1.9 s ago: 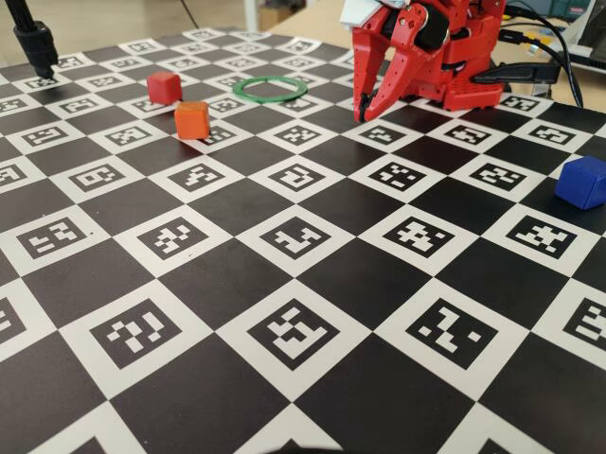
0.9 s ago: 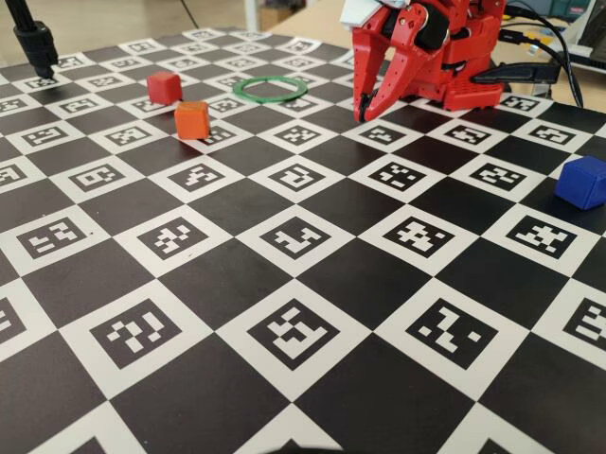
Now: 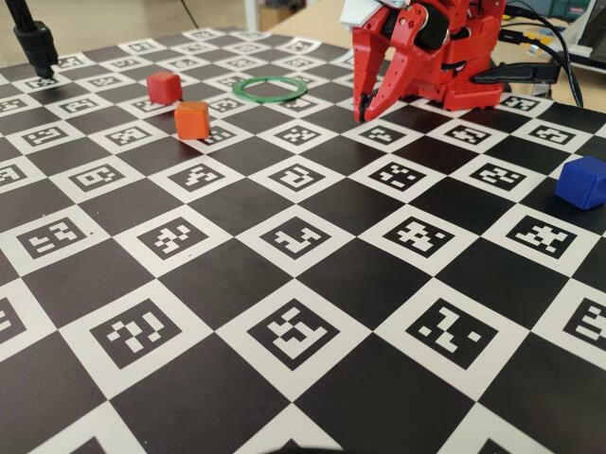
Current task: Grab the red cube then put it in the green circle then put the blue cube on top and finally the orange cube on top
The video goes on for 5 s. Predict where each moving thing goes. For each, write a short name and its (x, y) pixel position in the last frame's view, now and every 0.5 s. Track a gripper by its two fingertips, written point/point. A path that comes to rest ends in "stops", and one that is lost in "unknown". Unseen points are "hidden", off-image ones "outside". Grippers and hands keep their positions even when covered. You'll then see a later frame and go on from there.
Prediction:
red robot gripper: (367, 119)/(358, 120) (367, 119)/(358, 120) (367, 119)/(358, 120) (371, 120)/(360, 121) (363, 82)/(355, 83) outside outside outside outside outside outside

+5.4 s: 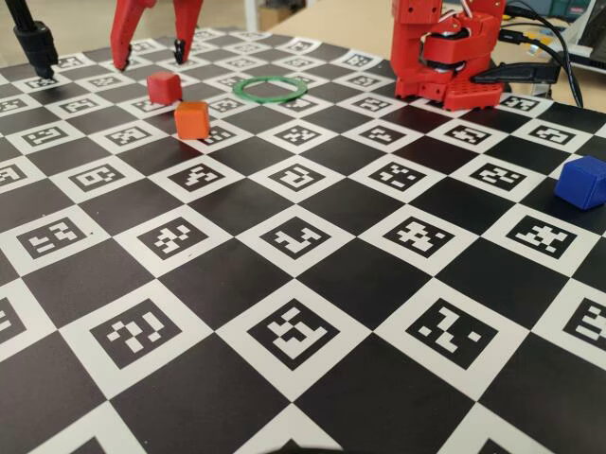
red cube: (164, 88) (164, 88) (164, 88) (164, 88) (163, 88) (166, 88) (178, 87) (185, 86) hidden hidden hidden
red robot gripper: (121, 69)/(181, 62) (125, 86)/(184, 79) (125, 94)/(183, 86) (129, 101)/(181, 88) (133, 106)/(176, 90) (142, 107)/(177, 90) (162, 105)/(188, 89) (174, 103)/(194, 89) outside outside outside

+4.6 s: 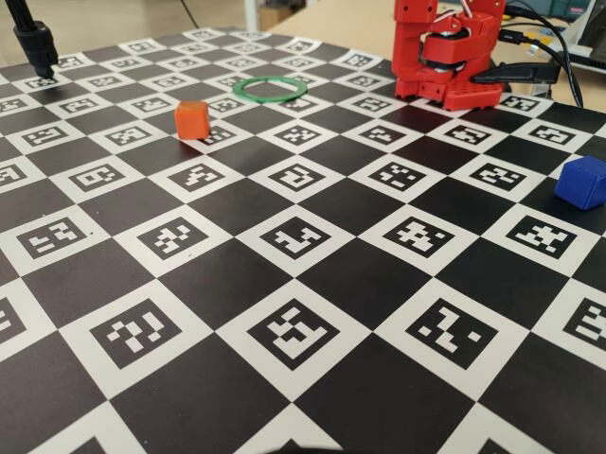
red cube: hidden hidden (254, 28) (268, 52) (269, 63) (271, 74) (272, 77) (266, 78) stops
red robot gripper: outside outside (237, 42)/(265, 33) (252, 65)/(279, 58) (253, 76)/(280, 68) (254, 87)/(281, 79) (256, 89)/(282, 81) (235, 85)/(281, 80) (237, 87)/(286, 81) (225, 53)/(279, 51) outside

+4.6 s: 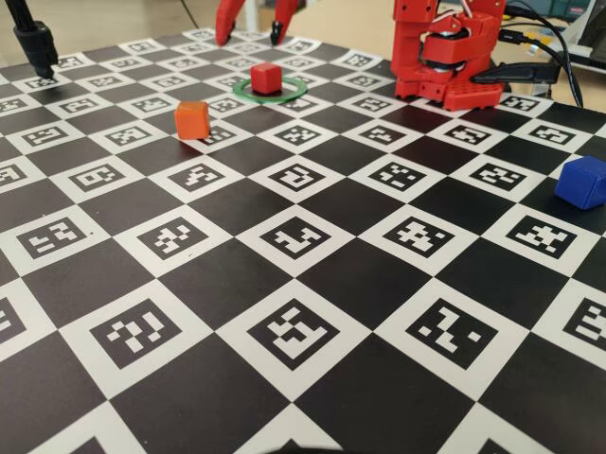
red robot gripper: (222, 44)/(276, 43) outside outside outside (511, 28)/(524, 14) (532, 31)/(546, 17) outside (604, 113)/(604, 95) (583, 156)/(604, 137) (562, 182)/(604, 158) (565, 198)/(604, 169)

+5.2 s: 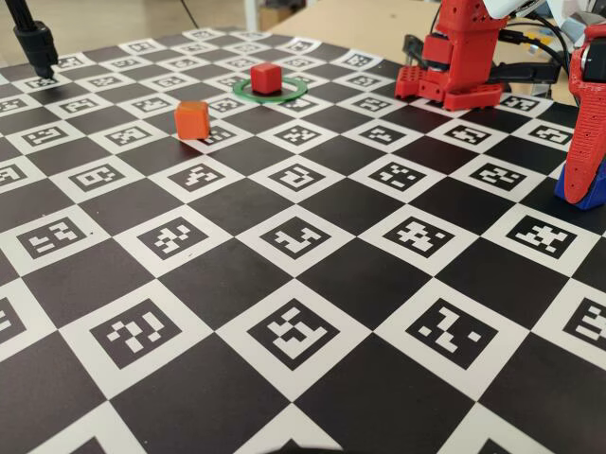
blue cube: (584, 183) (584, 183) (584, 183) (584, 183) (586, 183) (583, 181) (535, 157) (420, 86) hidden hidden (274, 1)
red robot gripper: (573, 201)/(602, 170) (562, 204)/(591, 171) (570, 206)/(593, 172) (571, 206)/(590, 173) (576, 207)/(588, 174) (582, 206)/(584, 173) (531, 184)/(540, 153) (411, 111)/(429, 86) outside outside (262, 10)/(285, 2)

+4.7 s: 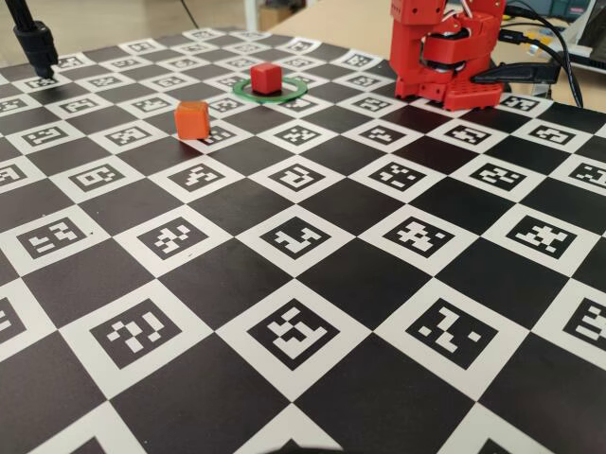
blue cube: hidden (274, 1) (269, 24) (268, 36) (269, 47) (269, 51) stops
red robot gripper: outside (262, 10)/(285, 2) (257, 39)/(283, 30) (256, 50)/(283, 42) (257, 62)/(284, 54) (258, 67)/(284, 58) (251, 68)/(284, 59) (247, 65)/(285, 55) (242, 62)/(287, 51) (227, 23)/(273, 17) outside

